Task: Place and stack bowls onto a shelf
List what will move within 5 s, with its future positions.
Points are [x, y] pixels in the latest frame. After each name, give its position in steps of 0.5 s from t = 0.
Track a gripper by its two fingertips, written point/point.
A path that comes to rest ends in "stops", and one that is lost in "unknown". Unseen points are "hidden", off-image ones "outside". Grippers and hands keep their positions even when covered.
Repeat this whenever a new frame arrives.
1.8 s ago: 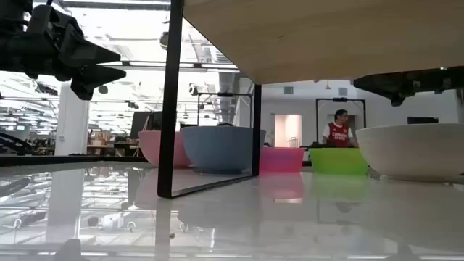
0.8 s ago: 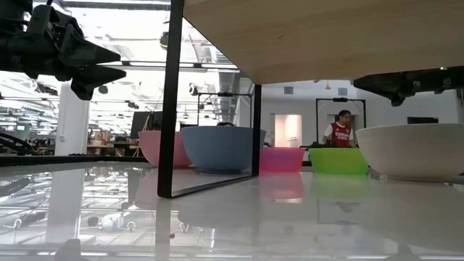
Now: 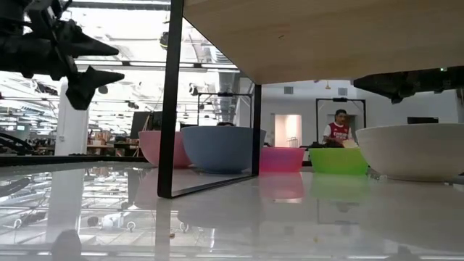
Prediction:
large white bowl: [415, 152] [415, 152] [415, 152] [415, 152] [415, 152] [415, 152] [415, 152] [415, 152] [415, 152] [410, 123] hidden
robot's left gripper: [125, 76]/[121, 55] [126, 81]/[126, 57] [123, 78]/[125, 57] [118, 57]/[117, 36] [101, 11]/outside outside outside [188, 14]/outside stops
robot's right gripper: [345, 95]/[345, 96] [345, 94]/[345, 97] [345, 92]/[345, 96] [347, 68]/[347, 71] [355, 14]/[356, 27] [367, 67]/[375, 75] [399, 99]/[403, 107] [399, 131]/[404, 132] [406, 156]/[410, 154] [419, 134]/[419, 134] [394, 49]/[395, 50]

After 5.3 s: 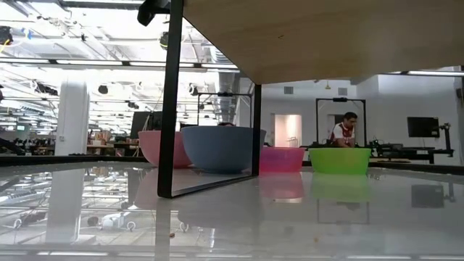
small green bowl: [339, 161] [339, 161] [339, 161] [339, 161] [339, 161] [339, 161] [339, 161] [339, 161] [339, 161] [339, 161] [351, 161]
robot's left gripper: [187, 15]/outside [186, 16]/[193, 1] [184, 17]/[191, 3] [184, 18]/[191, 3] [184, 18]/[191, 4] [183, 23]/[189, 8] [178, 31]/[185, 17] [176, 34]/[183, 21] stops
robot's right gripper: outside outside outside outside outside [353, 24]/[365, 34] [290, 93]/[300, 96] [279, 145]/[289, 144] [279, 152]/[287, 153] [288, 164]/[294, 164] [289, 151]/[289, 151]

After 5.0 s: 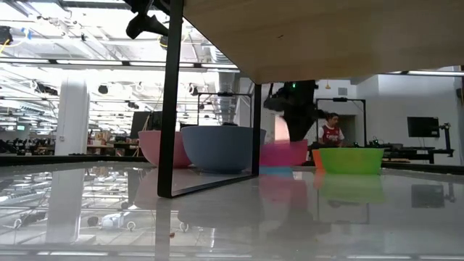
robot's left gripper: [174, 36]/[182, 24] [174, 37]/[182, 24] [174, 37]/[182, 24] [173, 38]/[181, 25] [168, 43]/[177, 30] [168, 43]/[176, 31] [167, 44]/[176, 32] stops
robot's right gripper: [289, 151]/[289, 151] [292, 73]/[292, 74] [322, 25]/[322, 26] [310, 36]/[310, 37] [315, 22]/[315, 23] [314, 33]/[314, 34] [314, 44]/[313, 45] [311, 44]/[308, 52] [293, 22]/[296, 32] [348, 82]/[360, 82] [356, 138]/[371, 138]

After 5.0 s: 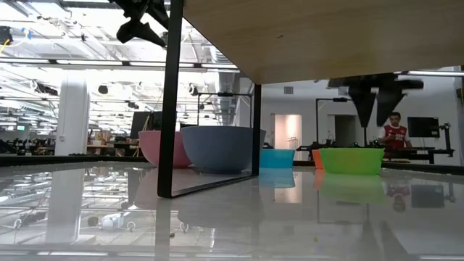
small green bowl: [351, 161] [351, 161] [341, 154] hidden hidden hidden hidden hidden hidden hidden hidden
robot's right gripper: [356, 138]/[371, 138] [357, 168]/[369, 166] [352, 155]/[352, 155] [312, 67]/[312, 67] outside outside outside outside [338, 8]/[338, 9] [339, 19]/[339, 20] [340, 24]/[341, 24]

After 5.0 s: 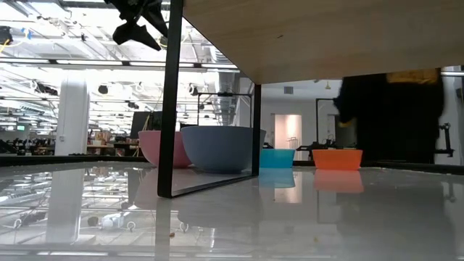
robot's right gripper: [340, 24]/[341, 24] [336, 19]/[336, 21] [334, 17]/[336, 22] [330, 13]/[332, 23] outside/[312, 12] [307, 19]/[308, 20] [284, 43]/[290, 50] [266, 86]/[273, 87] [266, 133]/[273, 130] [263, 149]/[268, 146] [268, 161]/[273, 159]

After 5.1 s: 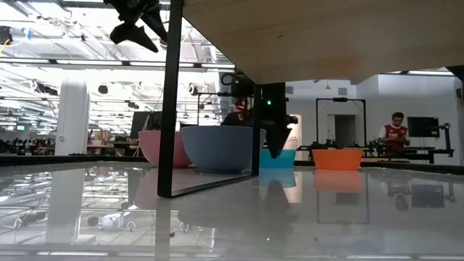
small turquoise bowl: [276, 158] [287, 129] [281, 91] hidden hidden hidden hidden hidden hidden hidden hidden
small orange bowl: [337, 159] [346, 159] [350, 159] stops
robot's right gripper: [272, 163]/[275, 162] [273, 151]/[273, 151] [269, 63]/[270, 64] outside outside outside outside outside outside outside outside

